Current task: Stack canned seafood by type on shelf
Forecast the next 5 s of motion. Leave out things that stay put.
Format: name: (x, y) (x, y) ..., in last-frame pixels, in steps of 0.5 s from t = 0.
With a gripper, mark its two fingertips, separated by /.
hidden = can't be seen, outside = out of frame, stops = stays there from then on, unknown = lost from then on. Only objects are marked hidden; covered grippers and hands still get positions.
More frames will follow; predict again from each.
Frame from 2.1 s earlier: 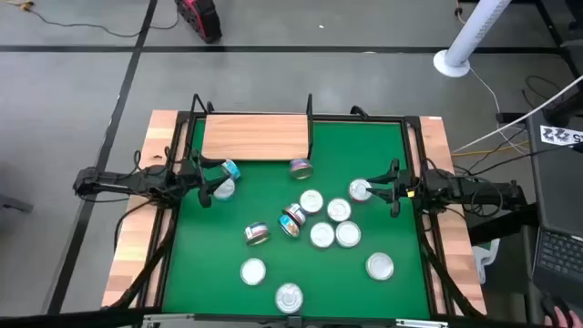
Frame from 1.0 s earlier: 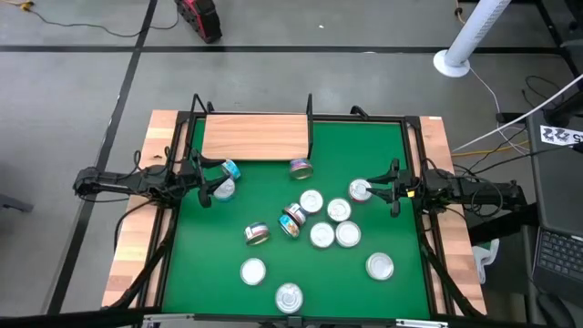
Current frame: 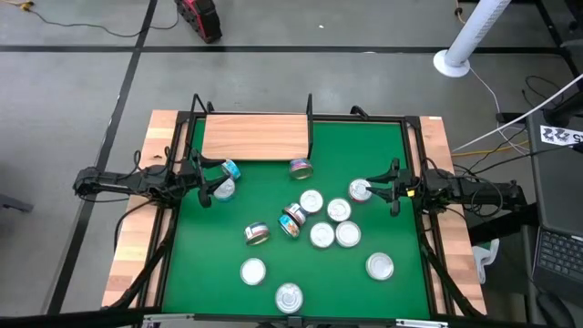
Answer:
robot's right gripper: (366, 188)/(366, 180) (367, 178)/(368, 171) (365, 178)/(369, 166) (356, 180)/(360, 162) (325, 184)/(329, 163) (297, 182)/(297, 162) (294, 174)/(293, 155) (297, 172)/(295, 154) (299, 175)/(297, 158) (299, 175)/(297, 162) (298, 176)/(296, 166)

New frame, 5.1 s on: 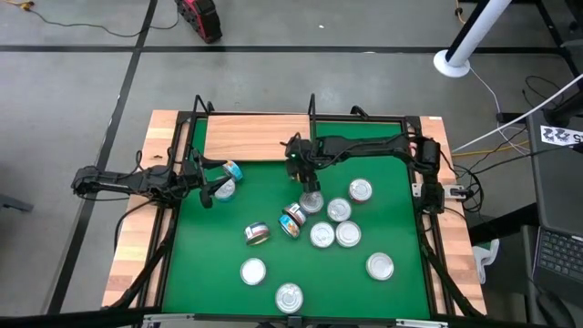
purple-label can with gold lid: (299, 169) (284, 161) (276, 141) (278, 126) (272, 126) (270, 125) (270, 126) stops
robot's left gripper: (228, 163)/(231, 177) (228, 163)/(231, 177) (228, 163)/(231, 177) (222, 156)/(225, 169) (216, 146)/(224, 162) (251, 154)/(256, 165) (268, 149)/(270, 155) (265, 134)/(267, 140) stops
robot's right gripper: (298, 178)/(296, 168) (282, 168)/(280, 156) (275, 140)/(276, 130) (276, 125)/(278, 119) (269, 121)/(272, 120) (268, 120)/(272, 122) stops

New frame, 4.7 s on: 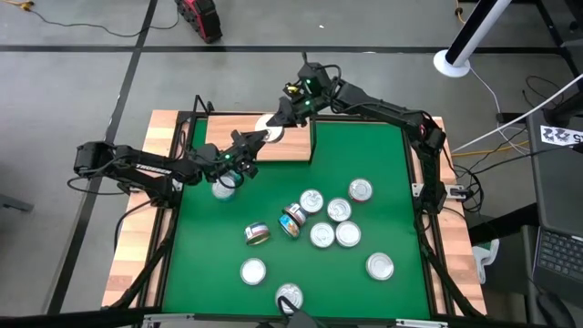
purple-label can with gold lid: (270, 128) (270, 132) (279, 136) (293, 141) (291, 135) (289, 130) (288, 125) stops
robot's left gripper: (268, 133)/(269, 138) (269, 134)/(270, 140) (271, 142)/(272, 149) (293, 141)/(292, 149) (290, 126)/(289, 134) (288, 125)/(286, 133) (289, 126)/(287, 134) (289, 127)/(287, 136) (286, 126)/(282, 137) stops
robot's right gripper: (267, 124)/(272, 127) (269, 119)/(273, 120) (275, 91)/(278, 91) (285, 71)/(284, 69) (306, 65)/(301, 59) (298, 88)/(292, 82) (290, 118)/(283, 111) (295, 135)/(291, 129) (296, 137)/(294, 128) (296, 138)/(295, 129) (300, 141)/(300, 132)

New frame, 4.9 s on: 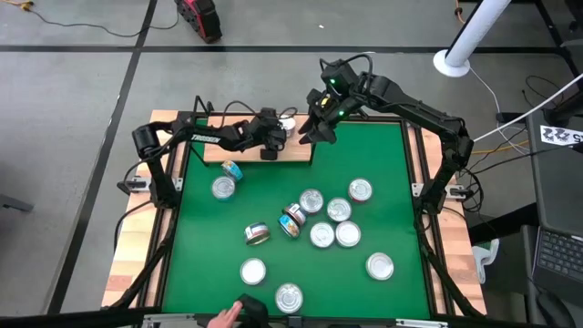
robot's left gripper: (283, 124)/(283, 138) (290, 129)/(290, 143) (292, 146)/(292, 161) (291, 187)/(287, 202) (298, 221)/(290, 235) (299, 226)/(290, 239) (297, 226)/(288, 238) (294, 227)/(285, 239) (291, 228)/(285, 237) (292, 229)/(286, 237) (298, 214)/(293, 223)
robot's right gripper: (300, 142)/(299, 133) (303, 143)/(303, 134) (309, 161)/(311, 148) (317, 184)/(318, 169) (331, 194)/(333, 178) (330, 203)/(333, 188) stops

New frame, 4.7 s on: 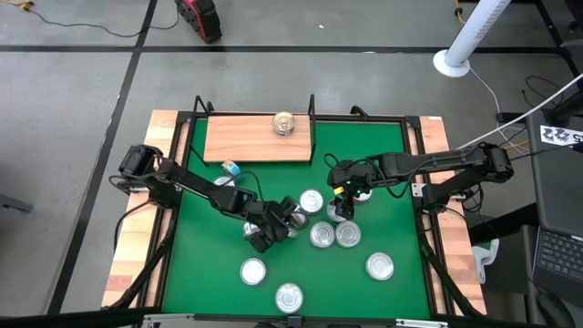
blue-label can with silver lid: (288, 226) hidden hidden hidden hidden hidden hidden hidden (261, 128) stops
robot's left gripper: (296, 229)/(291, 236) (291, 192)/(288, 200) (273, 147)/(272, 155) (258, 123)/(259, 131) (265, 121)/(265, 128) (268, 122)/(268, 130) stops

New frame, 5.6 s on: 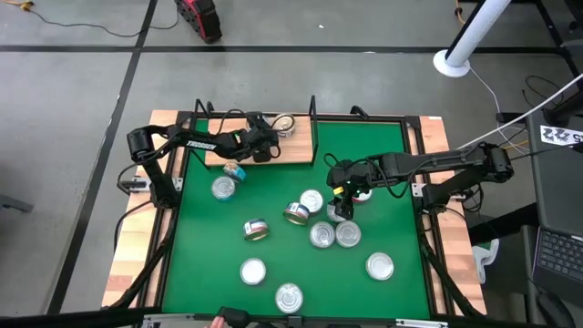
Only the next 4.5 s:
pink-and-white label can: (296, 213) (296, 213) (296, 213) (296, 213) (296, 213) (296, 213) (296, 213) (297, 214) (296, 208) (295, 190)
robot's left gripper: (267, 124)/(269, 136) (274, 128)/(275, 140) (280, 125)/(282, 138) (290, 169)/(291, 185) (295, 198)/(291, 213) (298, 204)/(294, 218) (299, 204)/(295, 217) (299, 204)/(296, 218) (298, 204)/(296, 214) (294, 176)/(295, 186)

